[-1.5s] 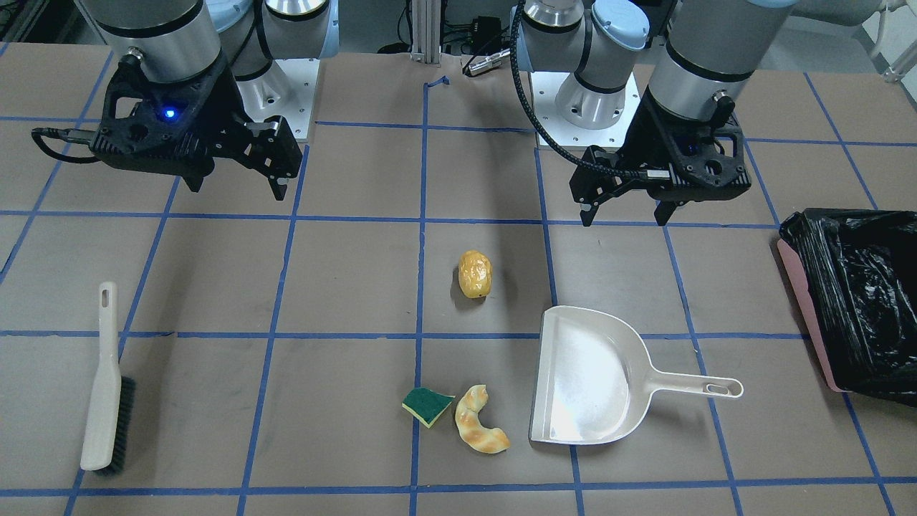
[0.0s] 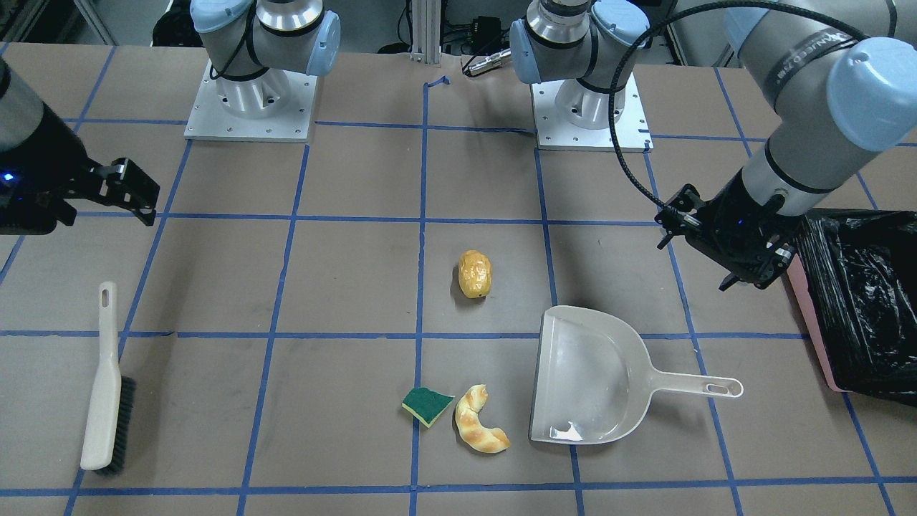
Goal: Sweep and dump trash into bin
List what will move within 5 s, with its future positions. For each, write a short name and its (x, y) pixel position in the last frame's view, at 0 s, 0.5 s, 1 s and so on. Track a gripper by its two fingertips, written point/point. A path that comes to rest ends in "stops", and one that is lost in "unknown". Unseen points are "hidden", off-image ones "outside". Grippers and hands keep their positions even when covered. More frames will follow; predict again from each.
white hand brush: (106, 390) (106, 390) (106, 390) (106, 390) (106, 390) (106, 390) (99, 393) (149, 390) (234, 383) (306, 380) (358, 384)
robot's left gripper: (715, 286)/(659, 247) (719, 352)/(683, 299) (713, 377)/(689, 322) (722, 397)/(704, 341) (715, 406)/(701, 352) (702, 406)/(690, 352) (698, 403)/(689, 361) (698, 393)/(693, 373) stops
robot's right gripper: (150, 222)/(75, 221) (95, 263)/(25, 272) (109, 292)/(46, 303) (124, 309)/(66, 318) (131, 312)/(84, 319) (129, 313)/(93, 318) (120, 315)/(104, 317) (134, 323)/(118, 323) (243, 324)/(227, 322) (349, 295)/(335, 293) (391, 297)/(377, 295)

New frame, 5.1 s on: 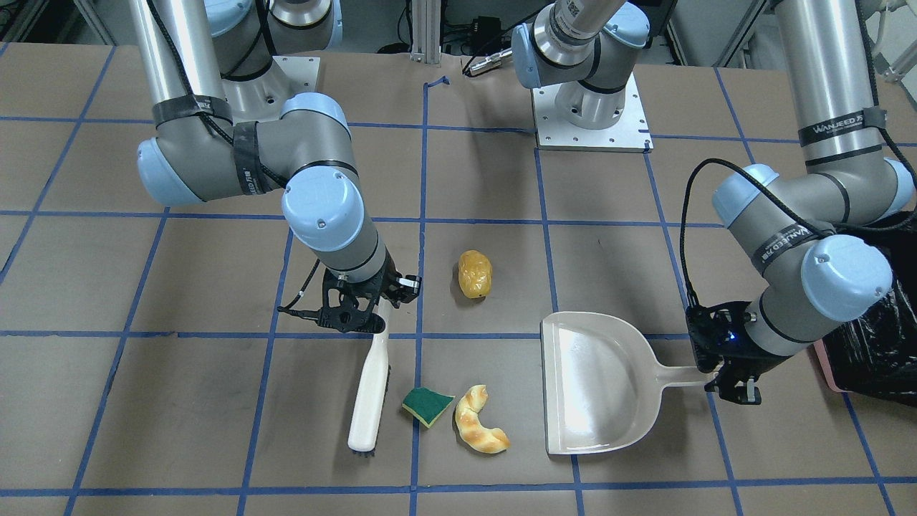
white hand brush: (371, 386) (397, 392) (429, 396) (475, 393) (500, 377) (523, 359) (544, 347) (553, 354) (561, 360) (561, 369) (557, 379)
green and yellow sponge: (427, 406) (436, 397) (458, 389) (502, 383) (529, 371) (555, 359) (577, 349) (582, 353) (587, 357) (584, 364) (577, 373)
croissant: (479, 421) (479, 421) (487, 422) (509, 423) (535, 421) (561, 419) (583, 417) stops
robot's right gripper: (397, 303)/(383, 301) (423, 321)/(408, 320) (447, 316)/(433, 314) (496, 319)/(482, 316) (547, 308)/(533, 306) (583, 289)/(568, 287) (566, 265)/(551, 261) (569, 261)/(553, 257) (573, 280)/(557, 278) (564, 301)/(549, 300) (538, 320)/(524, 320)

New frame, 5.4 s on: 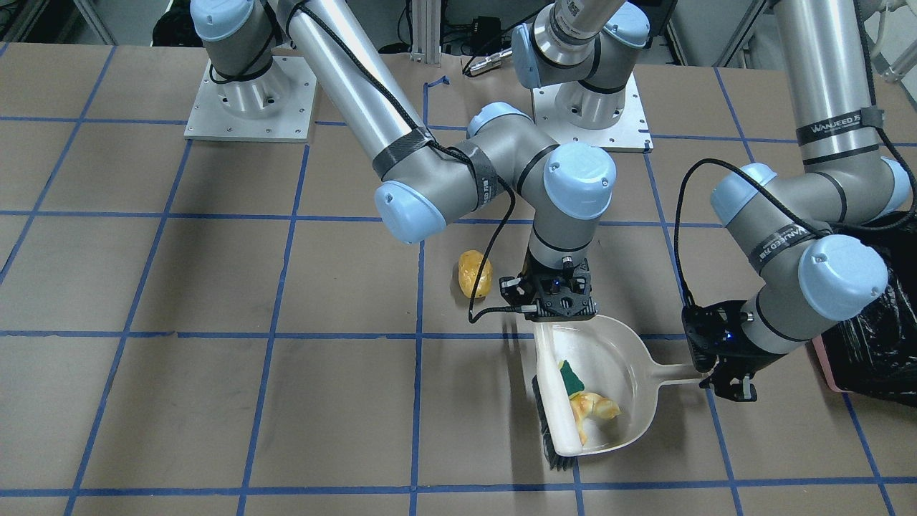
white hand brush: (555, 387) (560, 364) (566, 340) (573, 312) (569, 311) (559, 323) (549, 328) (545, 300) (541, 272) (540, 248) (562, 244)
white dustpan: (609, 384) (609, 383) (609, 383) (609, 383) (609, 383) (609, 383) (613, 382) (639, 378) (664, 375) (685, 364) (671, 308)
green and yellow sponge: (572, 380) (582, 363) (592, 346) (600, 333) (597, 322) (590, 311) (584, 303) (581, 304) stops
croissant: (587, 411) (587, 414) (586, 417) (586, 417) (586, 417) (586, 417) (591, 416) (617, 413) (643, 409) (664, 399) (645, 343)
robot's left gripper: (699, 386)/(693, 366) (699, 386)/(693, 366) (699, 386)/(693, 366) (698, 386)/(693, 366) (698, 386)/(693, 366) (698, 386)/(693, 366) (698, 386)/(693, 366) (706, 388)/(701, 368) (748, 394)/(742, 374) (787, 376)/(782, 357) (760, 326)/(757, 307)
robot's right gripper: (543, 315)/(528, 315) (568, 295)/(553, 293) (593, 269)/(578, 265) (606, 243)/(593, 239) (611, 225)/(598, 220) (593, 252)/(579, 248) (586, 258)/(571, 253) (574, 225)/(560, 219) (579, 205)/(567, 197) (605, 198)/(594, 189) (620, 196)/(609, 188)

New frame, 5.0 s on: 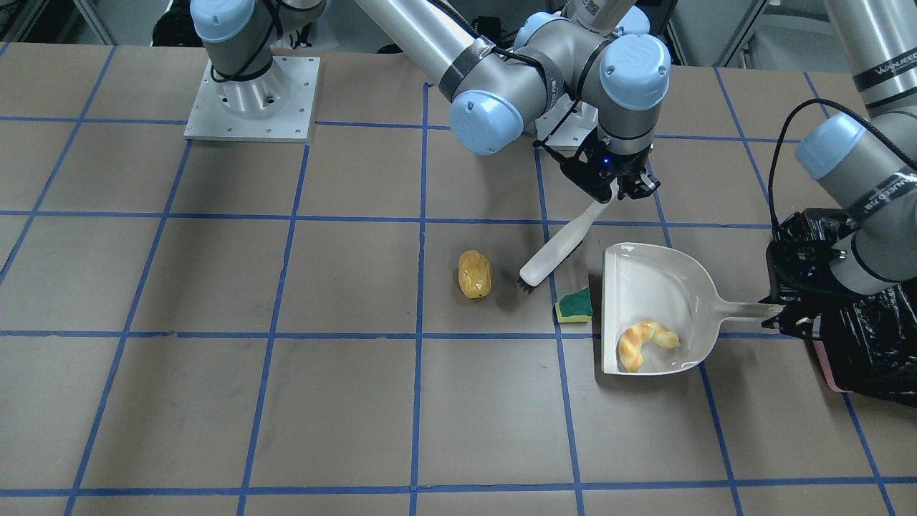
white hand brush: (562, 244) (567, 248) (573, 253) (576, 257) (570, 261) (576, 264) (593, 266) (607, 267) (596, 247) (585, 228) (551, 217)
white dustpan: (671, 308) (670, 306) (670, 304) (666, 302) (654, 302) (647, 302) stops
green and yellow sponge: (575, 307) (575, 307) (575, 307) (574, 307) (571, 307) (579, 306) (594, 306) (609, 305) (609, 297) (609, 290) (608, 288)
robot's left gripper: (760, 326)/(758, 308) (749, 311)/(747, 294) (748, 310)/(745, 293) (758, 306)/(753, 288) (740, 307)/(737, 290) stops
robot's right gripper: (620, 196)/(609, 188) (623, 202)/(611, 195) (626, 197)/(614, 190) (612, 200)/(600, 195) (601, 204)/(589, 199) (591, 217)/(579, 213) (629, 225)/(615, 222) (644, 202)/(630, 197) (662, 175)/(648, 171) (646, 168)/(633, 162) (579, 157)/(567, 149)

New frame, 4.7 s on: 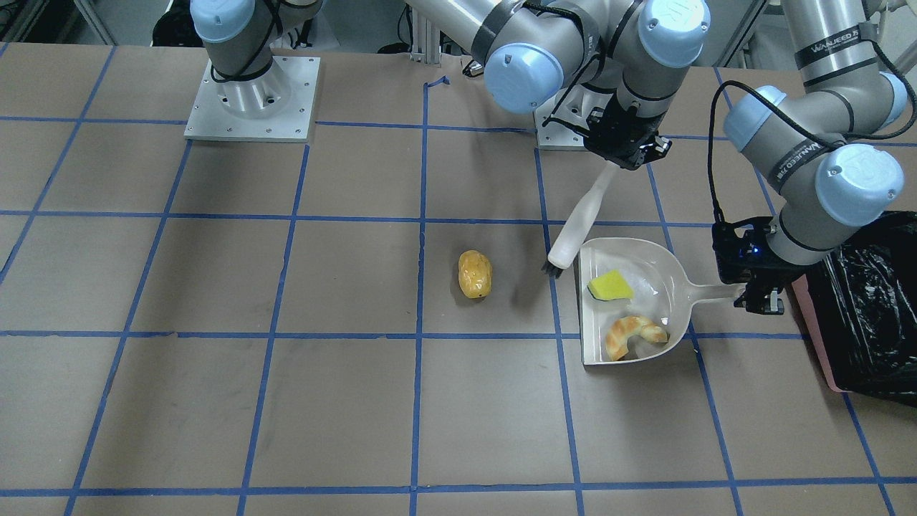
white hand brush: (580, 219) (529, 216) (478, 213) (462, 223) (455, 238) (457, 249) (481, 255) (514, 264) (551, 276) (585, 285) (585, 271)
white dustpan: (642, 300) (641, 302) (639, 303) (634, 301) (627, 298) (622, 296) stops
green and yellow sponge: (609, 287) (607, 289) (605, 291) (600, 289) (594, 286) (590, 284) (588, 286) (594, 287) (605, 288) (615, 288) (617, 289)
yellow-brown potato: (474, 274) (474, 274) (474, 274) (474, 274) (474, 274) (480, 276) (502, 282) (530, 291) (563, 303) (591, 313) (589, 310)
robot's left gripper: (734, 306)/(731, 288) (733, 306)/(730, 288) (730, 302)/(725, 284) (724, 295)/(719, 278) (713, 290)/(709, 273) (711, 293)/(707, 276) stops
robot's right gripper: (617, 164)/(605, 158) (556, 151)/(543, 144) (505, 148)/(492, 142) (487, 168)/(474, 164) (475, 182)/(462, 179) (471, 190)/(459, 187) (497, 198)/(484, 194) (543, 211)/(530, 208) (576, 228)/(563, 225) (604, 224)/(590, 222) (602, 208)/(588, 205)

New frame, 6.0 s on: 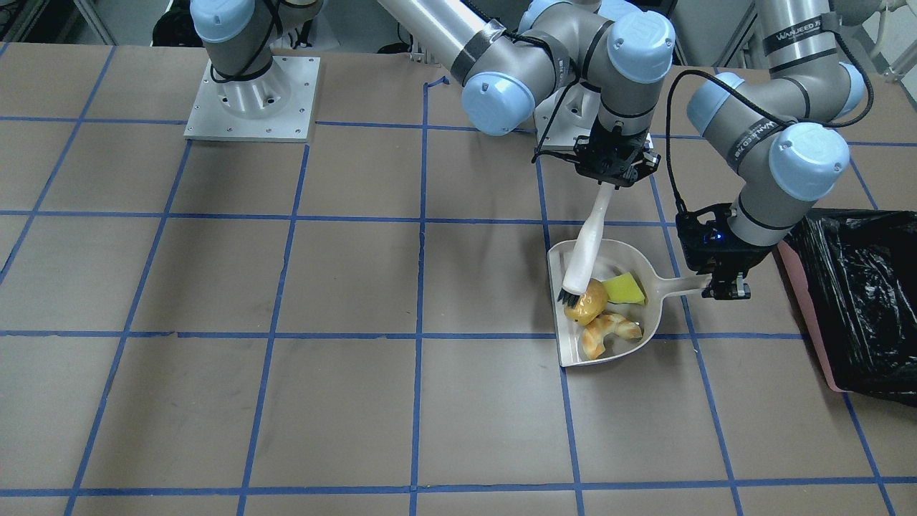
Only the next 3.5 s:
white hand brush: (586, 244) (550, 237) (514, 230) (390, 300) (204, 402) (100, 423) (104, 414) (104, 404)
white dustpan: (615, 300) (630, 297) (644, 294) (695, 277) (785, 244) (865, 215) (906, 208) (909, 222)
green and yellow sponge: (622, 290) (637, 288) (653, 287) (705, 274) (795, 245) (863, 219) hidden hidden
croissant: (609, 333) (625, 331) (641, 330) (692, 313) (781, 278) (866, 248) (914, 241) hidden
yellow-brown potato: (585, 302) (600, 298) (616, 294) (666, 277) (753, 244) (837, 214) (888, 209) (869, 247)
robot's left gripper: (700, 296)/(695, 280) (703, 296)/(698, 280) (738, 295)/(732, 278) (798, 280)/(791, 263) (891, 250)/(884, 233) outside outside outside
robot's right gripper: (617, 177)/(603, 173) (612, 135)/(598, 131) (544, 153)/(529, 147) (426, 236)/(409, 231) (242, 314)/(223, 310) (135, 343)/(117, 341) (144, 329)/(127, 329) (135, 323)/(118, 323)

